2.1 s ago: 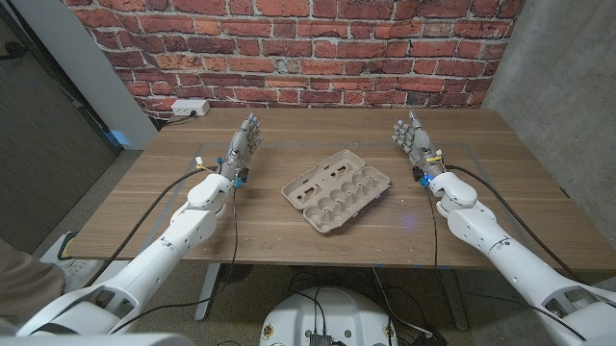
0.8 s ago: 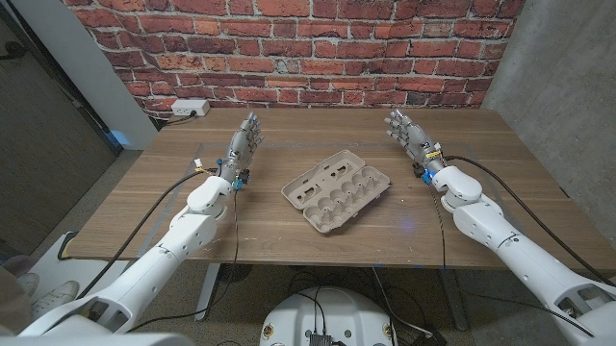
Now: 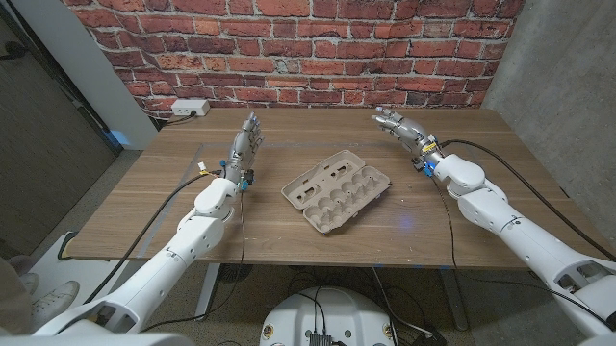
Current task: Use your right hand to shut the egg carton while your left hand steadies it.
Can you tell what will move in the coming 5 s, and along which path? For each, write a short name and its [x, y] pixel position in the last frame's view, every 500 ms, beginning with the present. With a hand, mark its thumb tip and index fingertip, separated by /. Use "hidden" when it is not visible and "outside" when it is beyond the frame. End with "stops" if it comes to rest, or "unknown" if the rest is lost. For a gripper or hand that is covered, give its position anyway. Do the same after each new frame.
right robot hand: [374, 117]/[376, 110] [366, 124]/[362, 119] [356, 130]/[352, 123] [348, 135]/[344, 125] [345, 138]/[340, 127] [342, 140]/[337, 129] [340, 141]/[335, 131] [337, 144]/[333, 133] [335, 147]/[330, 138] [333, 151]/[328, 141] [332, 154]/[326, 144]

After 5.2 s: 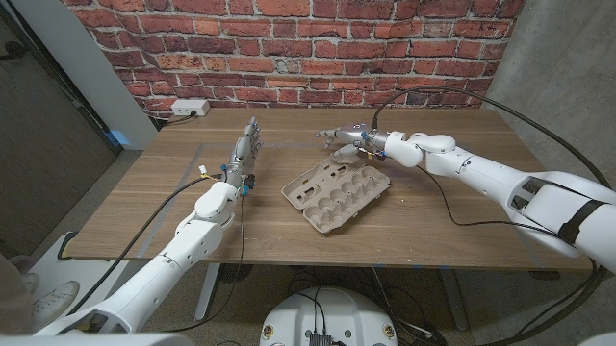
cardboard egg carton: [336, 190] [336, 190] [336, 191] [334, 191] [327, 189] [323, 178] [327, 169] [333, 160] [339, 151] [341, 148] [344, 145]
left robot hand: [254, 117]/[258, 126] [253, 117]/[257, 126] [252, 118]/[256, 126] [251, 118]/[256, 126] [251, 118]/[255, 126] [254, 117]/[258, 125] [255, 118]/[259, 125] [255, 118]/[259, 124] [256, 118]/[260, 124] [261, 120]/[271, 129] [266, 121]/[283, 134]
right robot hand: [332, 155]/[325, 145] [332, 158]/[326, 150] [332, 161]/[328, 154] [333, 161]/[332, 156] [335, 160]/[335, 156] [341, 150]/[341, 147] [349, 141]/[349, 138] [356, 133]/[358, 130] [364, 125]/[366, 121] [367, 123]/[369, 119] [369, 120]/[371, 117]

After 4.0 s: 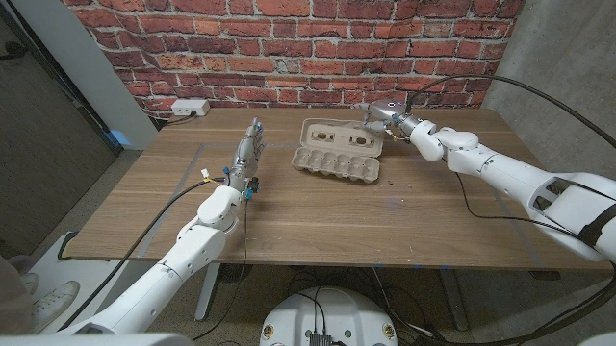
cardboard egg carton: [339, 151] [341, 148] [344, 145] [346, 142] [348, 143] stops
left robot hand: [256, 118]/[260, 124] [261, 120]/[271, 129] [266, 121]/[283, 134] [273, 122]/[294, 139] [284, 123]/[303, 143] [295, 124]/[313, 147] [302, 129]/[317, 154] [306, 131]/[321, 156] [309, 131]/[324, 153] stops
right robot hand: [364, 125]/[366, 121] [367, 123]/[369, 119] [369, 120]/[371, 117] [372, 118]/[374, 115] [374, 119]/[377, 116] [377, 120]/[380, 117] [377, 121]/[380, 117] [377, 122]/[379, 118] [377, 124]/[378, 120] [375, 126]/[377, 122] [374, 128]/[376, 124]

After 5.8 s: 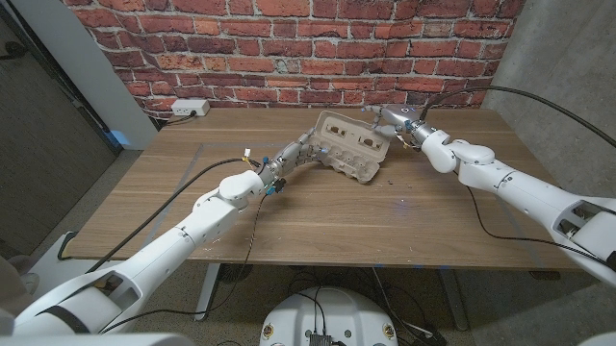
right robot hand: [373, 129]/[375, 125] [373, 128]/[374, 124] [373, 130]/[372, 126] [366, 137]/[366, 133] [358, 145]/[360, 141] [350, 153]/[354, 148] [344, 158]/[350, 150] [346, 150]/[351, 143] [348, 141]/[354, 135] [348, 143]/[352, 140] [347, 143]/[352, 142]

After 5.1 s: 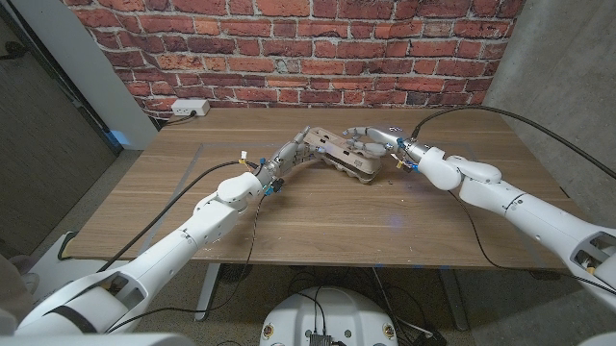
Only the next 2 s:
left robot hand: [308, 127]/[325, 150] [299, 127]/[317, 150] [289, 128]/[309, 150] [280, 128]/[300, 150] [276, 125]/[297, 146]
right robot hand: [346, 143]/[351, 142] [344, 145]/[347, 144] [342, 146]/[343, 146] [340, 148]/[339, 148] [344, 139]/[345, 138]

